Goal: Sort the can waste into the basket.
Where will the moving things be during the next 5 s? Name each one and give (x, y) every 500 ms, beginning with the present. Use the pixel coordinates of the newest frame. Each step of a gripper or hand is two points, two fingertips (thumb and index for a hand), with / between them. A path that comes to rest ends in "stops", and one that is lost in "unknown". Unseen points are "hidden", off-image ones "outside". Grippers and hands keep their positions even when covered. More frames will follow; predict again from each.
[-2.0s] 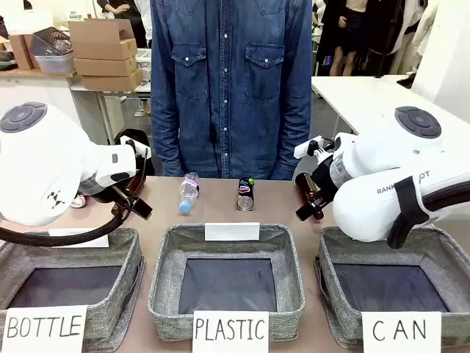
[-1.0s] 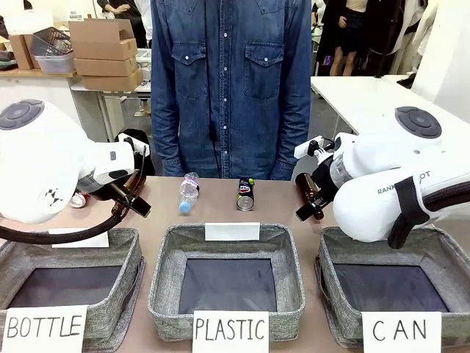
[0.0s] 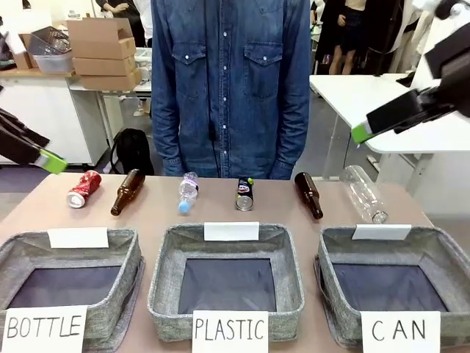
brown glass bottle: (128, 191) (128, 191) (128, 191) (128, 191) (128, 191) (138, 169) (185, 58) (200, 23) (158, 107) (93, 238) (58, 288)
hand on the left: outside outside outside outside (182, 161)/(175, 169) (148, 168)/(126, 173) (182, 51)/(189, 58) (191, 16)/(209, 26) (156, 102)/(159, 116) (103, 234)/(82, 248) (122, 232)/(101, 244)
robot's left gripper: (63, 168)/(50, 147) (26, 163)/(44, 155) outside outside outside outside/(5, 103) outside outside outside outside outside
robot's right gripper: (394, 129)/(357, 134) (368, 132)/(356, 114) (461, 51)/outside (456, 53)/outside (462, 51)/outside stops

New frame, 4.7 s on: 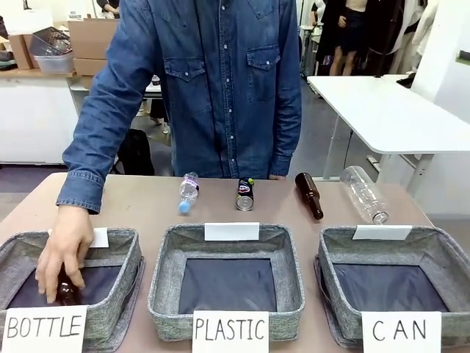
crushed red can: hidden (84, 189) (84, 189) (84, 189) (84, 189) (84, 189) (84, 189) (85, 189) (85, 188) (84, 185) (68, 178)
brown glass bottle: (67, 290) (53, 287) (47, 286) stops
large clear plastic bottle: (364, 195) (364, 195) (364, 195) (364, 195) (364, 195) (364, 195) (364, 195) (361, 180) (287, 101) (215, 26) (218, 34)
hand on the left: (82, 286)/(51, 302) (148, 197)/(135, 205) outside outside outside outside outside outside outside outside outside
hand on the right: (270, 184)/(275, 191) outside outside outside outside (280, 155)/(288, 163) (332, 175)/(353, 183) (340, 166)/(366, 173) (289, 99)/(295, 105) (240, 35)/(225, 41) (242, 43)/(228, 54)
robot's left gripper: outside outside outside (76, 139)/(53, 138) (80, 169)/(57, 168) (83, 172)/(59, 169) (95, 185)/(73, 182) (92, 188)/(70, 186) (93, 195)/(77, 194) (90, 195)/(80, 194) (78, 176)/(71, 176)

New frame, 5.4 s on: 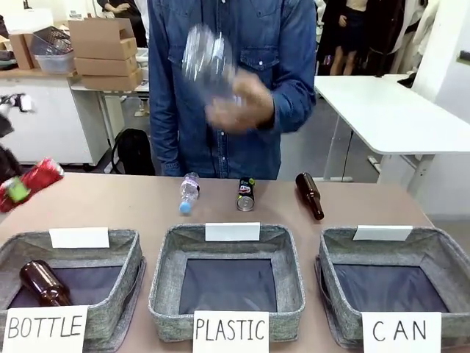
crushed red can: (26, 186) (11, 199) (44, 206) (90, 212) (163, 221) (347, 244) (402, 260) (407, 248) (399, 259) (388, 277) (382, 288)
small plastic bottle with blue cap: (189, 192) (189, 192) (189, 192) (189, 192) (189, 192) (189, 192) (189, 192) (189, 192) (202, 150) (220, 97) (229, 49)
large clear plastic bottle: (211, 65) (216, 248) (217, 283) (217, 280) stops
hand on the left: outside outside outside outside outside outside outside (189, 160)/(185, 170) (197, 130)/(203, 138) (207, 92)/(225, 98) (213, 51)/(231, 53)
hand on the right: (234, 75)/(214, 103) (208, 238)/(221, 260) (223, 243)/(237, 259) (247, 209)/(256, 219) (265, 182)/(270, 188) (259, 185)/(265, 193) (267, 184)/(273, 190) outside outside outside outside
robot's left gripper: (21, 200)/(28, 197) outside/(6, 226) outside/(10, 222) outside/(10, 221) (171, 270)/(196, 246) (362, 274)/(379, 256) (390, 280)/(401, 268) (394, 259)/(405, 243) (390, 262)/(406, 240) (376, 256)/(398, 231) (259, 195)/(285, 169)
robot's right gripper: (461, 53)/outside (461, 52)/outside (461, 52)/outside (462, 53)/outside outside outside outside outside outside outside outside

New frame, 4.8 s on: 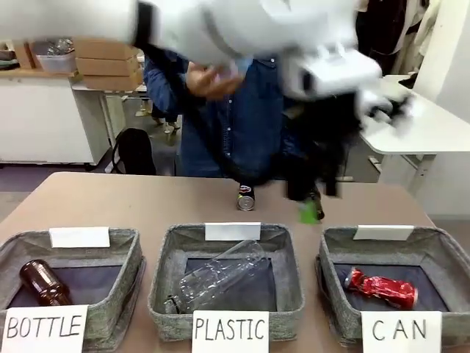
small plastic bottle with blue cap: (230, 65) (228, 26) (203, 165) (188, 260) (186, 284) stops
brown glass bottle: (309, 194) (309, 194) (309, 194) (309, 194) (309, 194) (309, 194) (309, 194) (309, 194) (309, 194) (309, 194) (286, 178)
large clear plastic bottle: (217, 278) (217, 278) (217, 278) (233, 280) stops
hand on the left: (214, 69)/(238, 74) (211, 23)/(222, 21) (209, 142)/(198, 174) (207, 238)/(188, 266) (199, 198)/(187, 214) (183, 178)/(176, 185) outside outside outside outside outside
hand on the right: outside outside outside outside outside outside outside outside (265, 165)/(265, 173) (286, 190)/(304, 194) (273, 174)/(296, 185)
robot's left gripper: (320, 229)/(345, 204) (126, 167)/(158, 140) outside/(1, 147) outside outside stops
robot's right gripper: outside outside (376, 145)/(373, 97) (371, 146)/(371, 96) (363, 150)/(361, 102) (363, 150)/(361, 102) (362, 153)/(359, 105) (326, 172)/(293, 152) (330, 174)/(296, 156) (342, 186)/(307, 185) (409, 187)/(370, 174)

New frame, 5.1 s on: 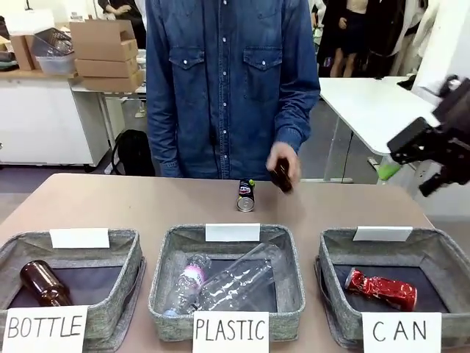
brown glass bottle: (280, 174) (230, 84) (222, 59) (193, 56) (128, 139) (87, 275) stops
hand on the left: outside outside (207, 119)/(205, 135) (208, 51)/(202, 76) (147, 137)/(127, 158) (106, 257)/(73, 271) (133, 213)/(112, 220) (171, 172)/(164, 175) outside outside outside
hand on the right: (269, 168)/(292, 182) (237, 72)/(222, 87) (237, 53)/(229, 56) (251, 93)/(240, 95) (275, 162)/(266, 163) (272, 179)/(278, 183) (272, 179)/(278, 184) outside outside outside outside
robot's right gripper: (420, 191)/(380, 174) (420, 194)/(380, 178) (366, 173)/(333, 159) (421, 189)/(395, 165) (413, 181)/(385, 158) (327, 169)/(295, 158) (284, 189)/(254, 182) (258, 197)/(231, 190) (254, 201)/(228, 194) (242, 199)/(238, 198) (245, 197)/(242, 196)

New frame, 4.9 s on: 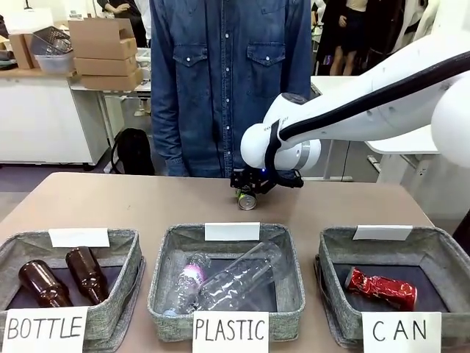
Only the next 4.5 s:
crushed red can: (382, 288) (382, 288) (382, 288) (382, 288) (382, 288) (385, 283) (389, 278) (392, 274) stops
black soda can: (247, 193) (248, 192) (289, 165) (400, 184) (427, 200) (416, 233) (404, 266) (393, 299) stops
robot's right gripper: (244, 197)/(242, 197) (249, 195)/(239, 193) (286, 172)/(274, 170) (395, 191)/(382, 188) (425, 210)/(412, 205) (431, 205)/(401, 194) (431, 205)/(399, 194) (414, 190)/(389, 166) (397, 135)/(403, 78) (394, 153)/(390, 103)

